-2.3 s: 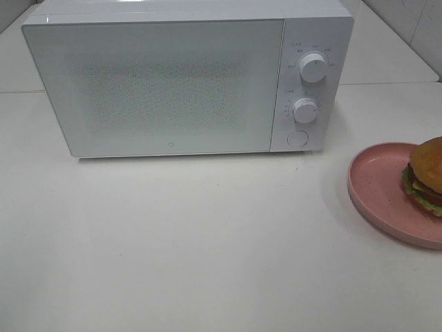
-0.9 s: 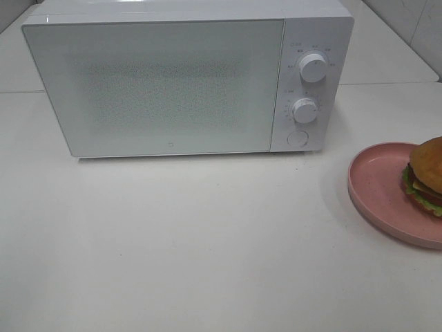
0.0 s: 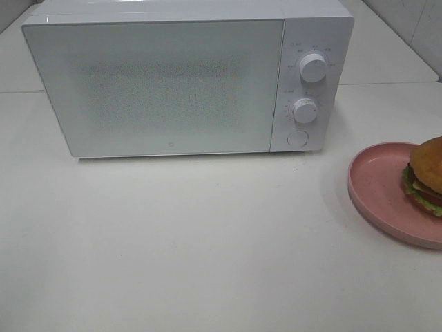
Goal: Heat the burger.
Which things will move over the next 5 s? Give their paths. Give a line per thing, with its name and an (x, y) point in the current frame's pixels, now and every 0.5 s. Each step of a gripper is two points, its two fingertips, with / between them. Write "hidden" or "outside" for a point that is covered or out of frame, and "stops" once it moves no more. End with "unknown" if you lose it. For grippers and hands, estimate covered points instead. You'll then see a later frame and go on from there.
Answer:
right gripper: outside outside outside outside outside outside (341, 130)/(344, 126) (296, 146)/(299, 142) (282, 147)/(286, 146) (279, 140)/(282, 145) (286, 136)/(289, 141)

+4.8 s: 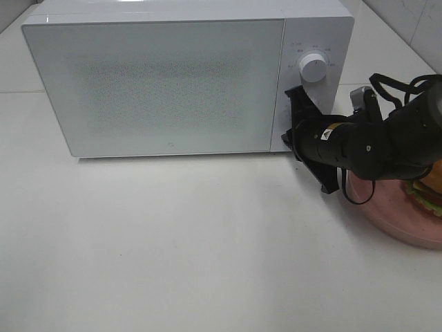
white microwave door: (160, 86) (160, 86) (160, 86) (160, 86) (160, 89) (145, 127) (109, 156) (99, 163) stops
right gripper: (282, 136)/(286, 142) (290, 135)/(293, 141) (289, 137)/(292, 143) (289, 136)/(292, 142) (289, 135)/(292, 141) (289, 135)/(292, 141) (282, 137)/(291, 142) (286, 161)/(312, 161) (309, 210)/(355, 198) (332, 215)/(380, 198) (347, 213)/(389, 196)

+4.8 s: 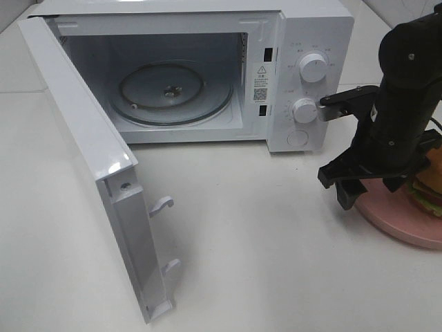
pink plate: (421, 196) (421, 196) (428, 192) (419, 192) (401, 194) (358, 193) (303, 186) (248, 179) (207, 154) (179, 131) (164, 121)
burger: (437, 177) (437, 177) (441, 174) (434, 176) (411, 172) (359, 160) (300, 149) (242, 139) (204, 115) (180, 96) (164, 91)
right gripper: (346, 209)/(392, 191) (349, 221)/(382, 207) (365, 212)/(372, 206) (362, 216)/(370, 209) (356, 224)/(362, 216) (337, 230)/(341, 221) (310, 221)/(313, 211) (283, 211)/(285, 200) (251, 184)/(253, 174) (217, 157)/(219, 148) (195, 146)/(197, 137)

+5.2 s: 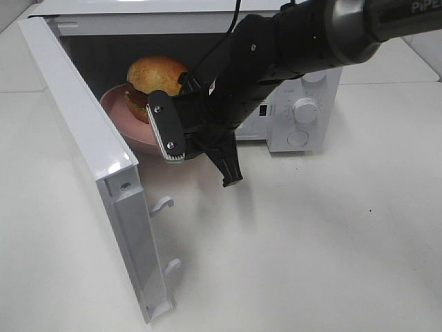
pink plate: (161, 118) (174, 102) (177, 99) (177, 103) stops
burger: (160, 91) (177, 76) stops
right gripper: (189, 144)/(190, 135) (189, 134)/(191, 125) (188, 132)/(191, 121) (185, 136)/(196, 122) (198, 133)/(210, 114) (198, 140)/(224, 123) (228, 162)/(256, 145) (300, 166)/(333, 150) (387, 156)/(429, 145) outside outside

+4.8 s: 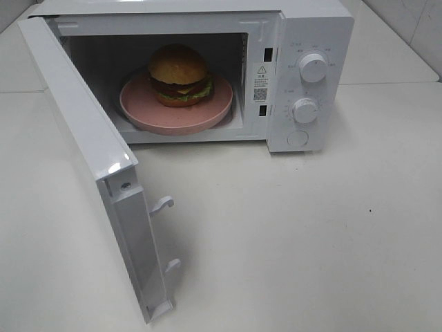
white microwave door: (99, 163) (99, 163) (99, 163) (99, 163) (99, 163) (99, 163) (99, 163) (99, 163) (99, 163) (99, 163) (113, 153)

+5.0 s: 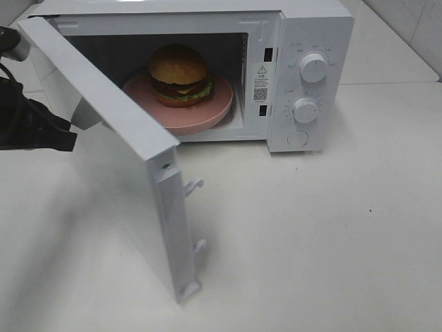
white microwave door: (113, 153) (156, 117) (161, 94) (160, 90) (160, 88) stops
left gripper: (68, 122)/(70, 127) (119, 111)/(122, 116) (148, 75)/(151, 80) (193, 60)/(196, 65) (231, 51)/(235, 56) (247, 51)/(250, 56) (217, 77)/(221, 80) (161, 114)/(166, 114) (84, 122)/(89, 121) (17, 123)/(23, 122) outside

